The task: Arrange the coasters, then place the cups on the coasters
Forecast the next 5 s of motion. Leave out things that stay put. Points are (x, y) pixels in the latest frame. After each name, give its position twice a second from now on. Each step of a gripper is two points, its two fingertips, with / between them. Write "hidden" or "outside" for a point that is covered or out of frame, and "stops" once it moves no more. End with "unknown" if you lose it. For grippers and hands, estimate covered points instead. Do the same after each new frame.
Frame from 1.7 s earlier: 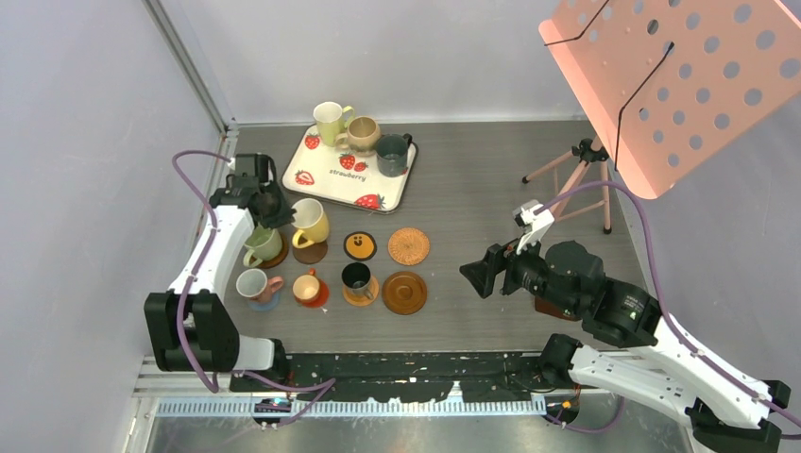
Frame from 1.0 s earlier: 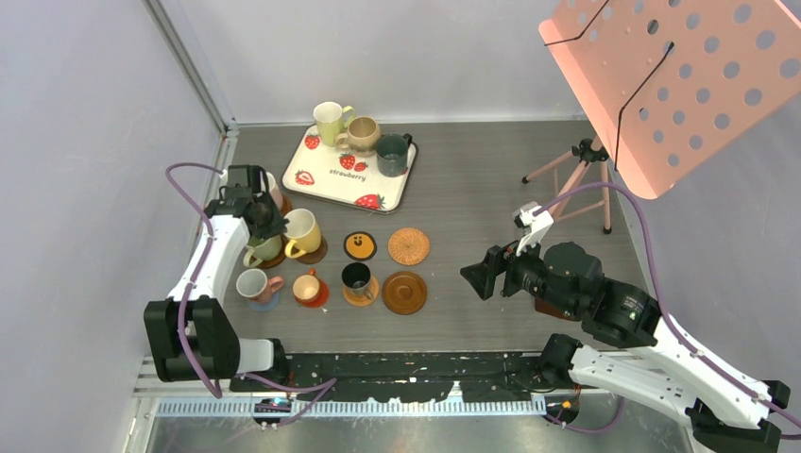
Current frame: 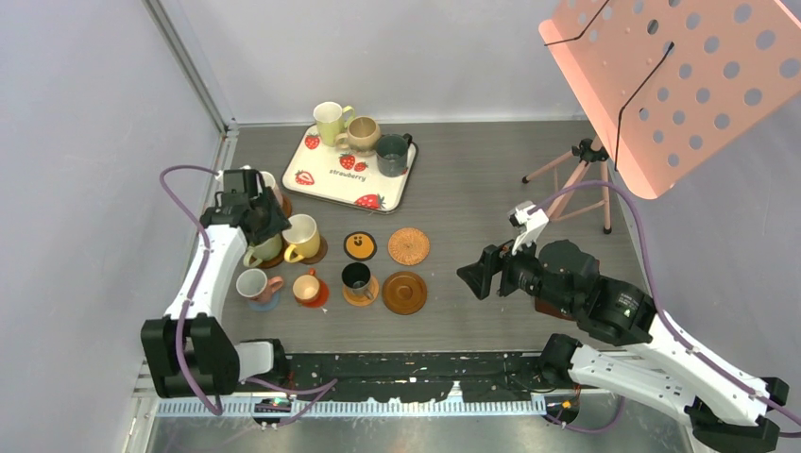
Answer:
dark gray-green mug: (393, 154) (393, 154) (393, 154) (393, 154) (393, 154) (393, 155) (394, 151) (406, 162) (411, 217) (404, 260) (404, 280)
robot's left gripper: (273, 233)/(287, 225) (274, 222)/(304, 208) (298, 254)/(329, 250) (302, 263)/(336, 268) (300, 266)/(334, 272) (299, 266)/(334, 272) (298, 266)/(333, 272) (295, 267)/(330, 273) (292, 266)/(327, 271) stops
robot's right gripper: (458, 270)/(485, 256) (434, 248)/(464, 239) (390, 177)/(421, 176) (389, 150)/(415, 156) (396, 148)/(417, 157) (402, 153)/(409, 156) (408, 152)/(412, 154) (424, 150)/(428, 151) (421, 207)/(424, 205) (408, 251)/(411, 248) (410, 263)/(412, 260)

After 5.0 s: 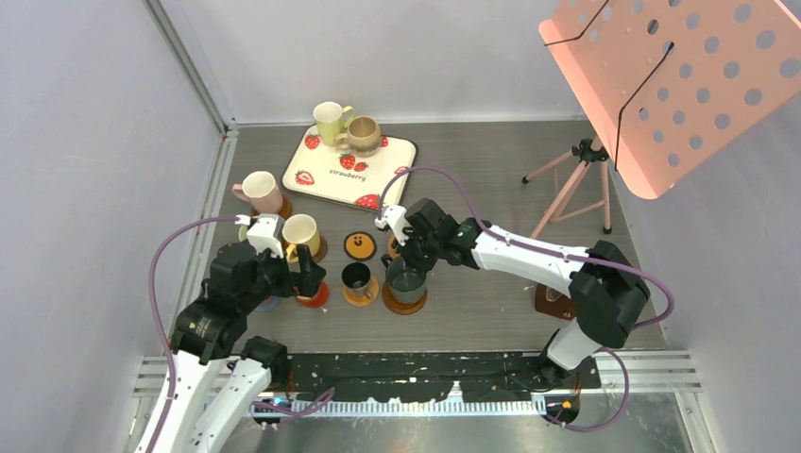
round tan mug: (360, 134) (360, 134) (360, 134) (360, 134) (360, 134) (360, 134) (360, 134) (360, 135) (361, 136) (368, 151) (366, 150)
robot's right gripper: (409, 263)/(412, 260) (408, 266)/(410, 262) (404, 268)/(409, 261) (395, 250)/(406, 238) (370, 163)/(396, 160) (361, 136)/(390, 141) (365, 129)/(389, 139) (367, 131)/(389, 144) (372, 134)/(384, 142) (382, 143)/(389, 147) (376, 144)/(384, 148)

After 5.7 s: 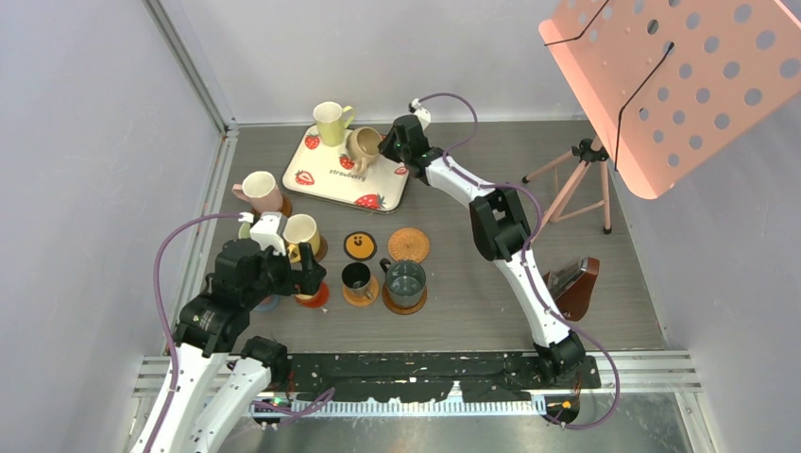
round tan mug: (363, 148) (368, 152) (376, 163) (381, 169) (382, 169) (383, 168) (387, 160) (394, 152) (408, 182) (411, 216) (413, 237)
robot's left gripper: (288, 266)/(325, 269) (285, 265)/(322, 269) (284, 265)/(321, 268) (284, 265)/(321, 268) (284, 265)/(321, 268) (283, 265)/(321, 268) (283, 265)/(321, 268) (282, 265)/(320, 268) (283, 265)/(320, 268) (273, 263)/(312, 264) (267, 265)/(306, 265)
robot's right gripper: (379, 146)/(383, 147) (385, 149)/(388, 151) (393, 156)/(396, 157) (397, 137)/(401, 138) (392, 146)/(406, 150) (394, 163)/(404, 165) (400, 168)/(403, 169) (408, 141)/(411, 139) (422, 161)/(423, 158) (416, 186)/(416, 182) (407, 220)/(406, 217)

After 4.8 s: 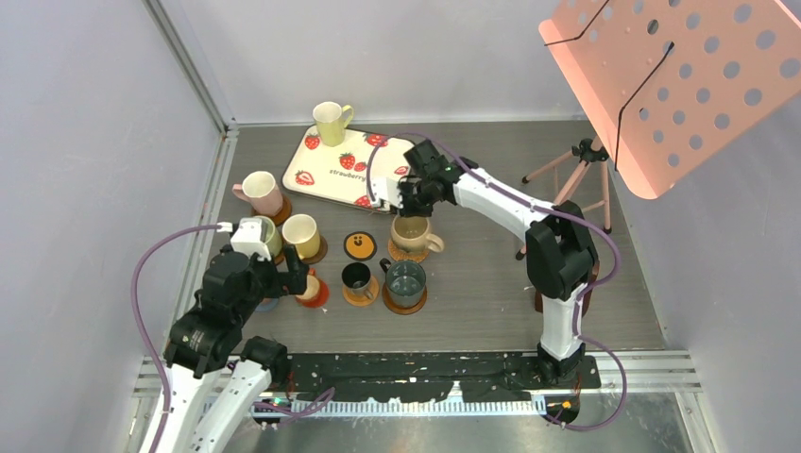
robot's left gripper: (267, 264)/(307, 264) (267, 265)/(306, 265) (267, 265)/(306, 265) (267, 265)/(306, 265) (266, 265)/(306, 265) (266, 265)/(306, 265) (266, 265)/(306, 265) (266, 265)/(306, 265) (266, 265)/(306, 265) (268, 265)/(308, 265) (277, 222)/(316, 218)
robot's right gripper: (408, 213)/(407, 210) (404, 219)/(404, 215) (400, 223)/(399, 219) (402, 222)/(401, 219) (401, 213)/(400, 209) (398, 214)/(397, 210) (395, 219)/(394, 216) (396, 226)/(396, 222) (396, 228)/(393, 213) (394, 194)/(400, 172) (420, 208)/(444, 190)

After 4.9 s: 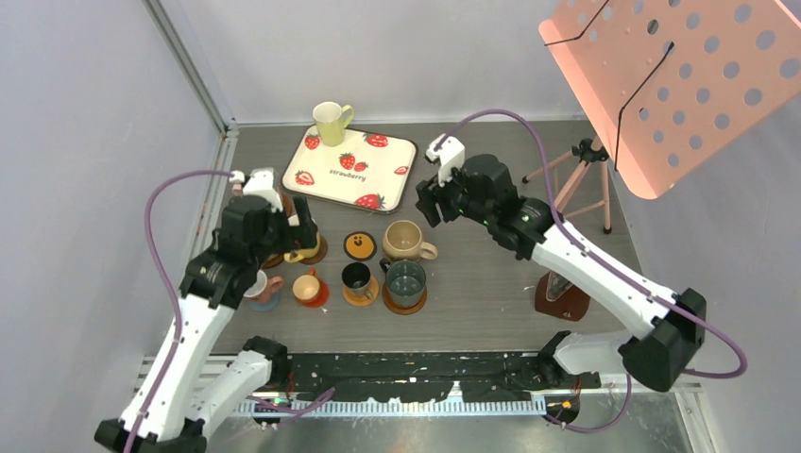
tall pale lime mug: (332, 123) (332, 123) (332, 123) (332, 123) (333, 125) (333, 131) (332, 121) (333, 144) (349, 205) (349, 226) (351, 236)
robot's left gripper: (276, 230)/(316, 226) (290, 136)/(323, 124) (301, 122)/(318, 107) (313, 127)/(324, 114) (315, 127)/(321, 121) (316, 136)/(318, 134) (316, 129)/(318, 128) (309, 136)/(311, 135) (332, 199)/(335, 199) (332, 217)/(334, 218) (334, 230)/(336, 230)
robot's right gripper: (418, 205)/(440, 187) (437, 223)/(469, 206) (434, 230)/(466, 214) (430, 236)/(461, 221) (430, 235)/(461, 219) (430, 233)/(461, 218) (431, 231)/(462, 216) (442, 224)/(476, 208) (454, 232)/(488, 216) (454, 238)/(487, 220) (452, 240)/(485, 223)

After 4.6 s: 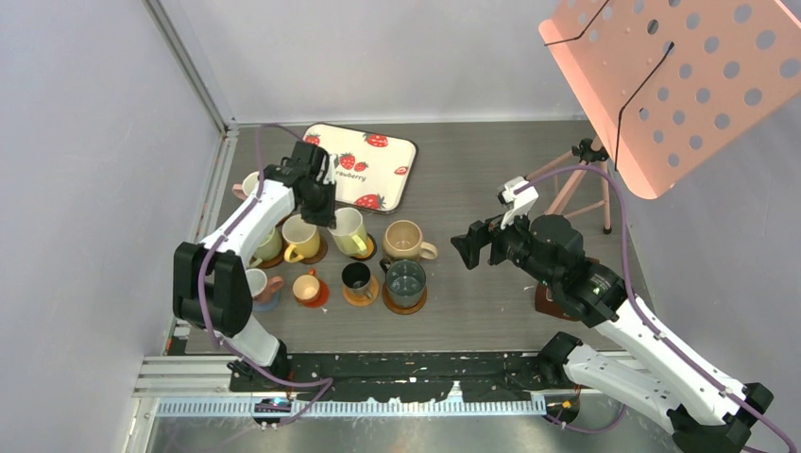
robot's left gripper: (332, 225)/(334, 225) (334, 232)/(336, 232) (335, 230)/(337, 230) (336, 230)/(338, 230) (335, 230)/(337, 230) (336, 229)/(339, 229) (336, 226)/(344, 225) (337, 211)/(353, 210) (314, 205)/(344, 208) (305, 236)/(339, 244) (305, 239)/(338, 248)
robot's right gripper: (454, 238)/(486, 221) (452, 240)/(484, 224) (452, 241)/(484, 224) (452, 241)/(484, 224) (452, 241)/(484, 224) (452, 241)/(484, 224) (453, 241)/(485, 224) (453, 243)/(485, 227) (477, 232)/(514, 223) (501, 220)/(541, 222) (504, 222)/(543, 225)

